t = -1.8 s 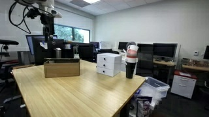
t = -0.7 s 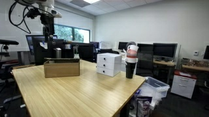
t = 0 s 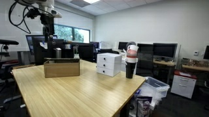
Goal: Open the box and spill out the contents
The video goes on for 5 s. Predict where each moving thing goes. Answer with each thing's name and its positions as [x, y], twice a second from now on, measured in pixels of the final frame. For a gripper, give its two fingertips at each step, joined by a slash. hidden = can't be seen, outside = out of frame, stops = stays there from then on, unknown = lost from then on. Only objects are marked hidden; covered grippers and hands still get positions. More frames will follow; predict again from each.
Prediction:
gripper: [51, 41]/[47, 42] [48, 47]/[43, 47] [49, 52]/[44, 52] [49, 56]/[43, 55] [48, 58]/[42, 57] [50, 57]/[44, 55] [50, 58]/[45, 55] [50, 59]/[46, 55] [50, 60]/[46, 57] [50, 60]/[48, 58] [51, 58]/[50, 57]

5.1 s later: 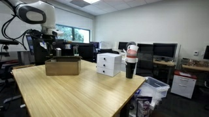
gripper: [51, 58]/[51, 57] [52, 56]/[52, 56] [51, 51]/[51, 50] [50, 44]/[50, 44] [55, 46]/[54, 45] [60, 52]/[60, 48] [61, 55]/[62, 49] [57, 57]/[58, 51] [55, 60]/[56, 53] stops

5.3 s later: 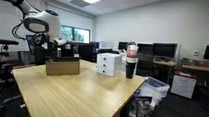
cardboard box: [63, 66] [63, 66] [64, 64] [66, 62] [66, 61] [66, 60] [66, 59] [66, 57] [66, 55] [65, 54] [65, 52]
orange and green block: hidden hidden hidden hidden hidden hidden [75, 62] [74, 60] [74, 59] [72, 57] [72, 56]
dark blue toy: hidden hidden hidden hidden hidden hidden [70, 62] [70, 61] [70, 60] [69, 58] [68, 58]
small white piece: [53, 61] [54, 61] [54, 61] [55, 61] [55, 61] [56, 61] [56, 61] [56, 60] stops
gripper: [55, 61]/[56, 55] [55, 61]/[56, 57] [57, 57]/[57, 56] [58, 54]/[58, 53] [57, 52]/[57, 52] [56, 51]/[56, 51] [56, 47]/[56, 47] [56, 44]/[56, 44] [57, 42]/[57, 42] [57, 41]/[56, 41] [57, 40]/[56, 40]

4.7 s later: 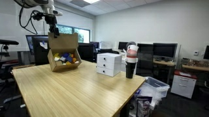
cardboard box: [64, 53] [65, 52] [67, 52] [68, 53] [68, 54] [68, 55] [67, 58] [66, 59] [66, 59] [65, 57] [64, 54]
large yellow block: [56, 56] [57, 55] [58, 56] [59, 57] [59, 58] [62, 72] [64, 80] [65, 83] stops
orange and green block: [72, 56] [72, 56] [74, 57] [75, 58] [76, 58] [80, 72] [82, 80] [82, 82] stops
dark blue toy: [68, 58] [68, 58] [70, 60] [71, 61] [72, 62] [75, 68] [78, 70] stops
small white piece: [57, 59] [57, 59] [58, 62] [58, 64] [58, 71] [43, 78] hidden hidden hidden hidden hidden
green and blue block: hidden hidden hidden hidden [58, 63] [56, 70] [52, 72] [50, 73] stops
wooden block: [59, 64] [59, 64] [59, 66] [59, 68] [59, 68] [58, 68] [56, 69] stops
gripper: [56, 40]/[56, 40] [58, 40]/[58, 40] [60, 41]/[60, 41] [60, 45]/[60, 45] [60, 46]/[60, 46] [59, 48]/[59, 48] [57, 54]/[57, 54] [56, 57]/[56, 57] [56, 57]/[56, 57] [58, 53]/[57, 53] [56, 47]/[56, 47]

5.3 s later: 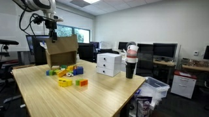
cardboard box: [62, 52] [60, 51] [61, 50] [61, 48] [61, 47] [60, 49] [59, 49] [58, 50] [56, 52] [53, 54] [51, 55]
green and blue block: [50, 73] [49, 73] [49, 73] [49, 73] [48, 74] [45, 74] [43, 75] stops
wooden block: [56, 69] [56, 69] [56, 70] [57, 70] [56, 71] [52, 72] [51, 73] stops
gripper: [54, 45]/[54, 45] [52, 43]/[52, 43] [51, 41]/[51, 41] [51, 40]/[51, 40] [52, 38]/[52, 39] [49, 38]/[49, 38] [48, 39]/[48, 39] [47, 39]/[47, 39] [44, 42]/[44, 42] [42, 43]/[42, 43] [40, 44]/[40, 44]

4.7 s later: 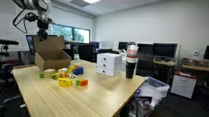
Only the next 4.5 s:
cardboard box: [52, 54] [50, 55] [49, 58] [49, 58] [48, 59] [50, 62] stops
gripper: [41, 43]/[41, 43] [40, 45]/[40, 45] [40, 48]/[39, 47] [41, 47]/[38, 46] [44, 41]/[40, 39] [47, 36]/[43, 34] [48, 40]/[44, 39] [48, 44]/[44, 44] stops

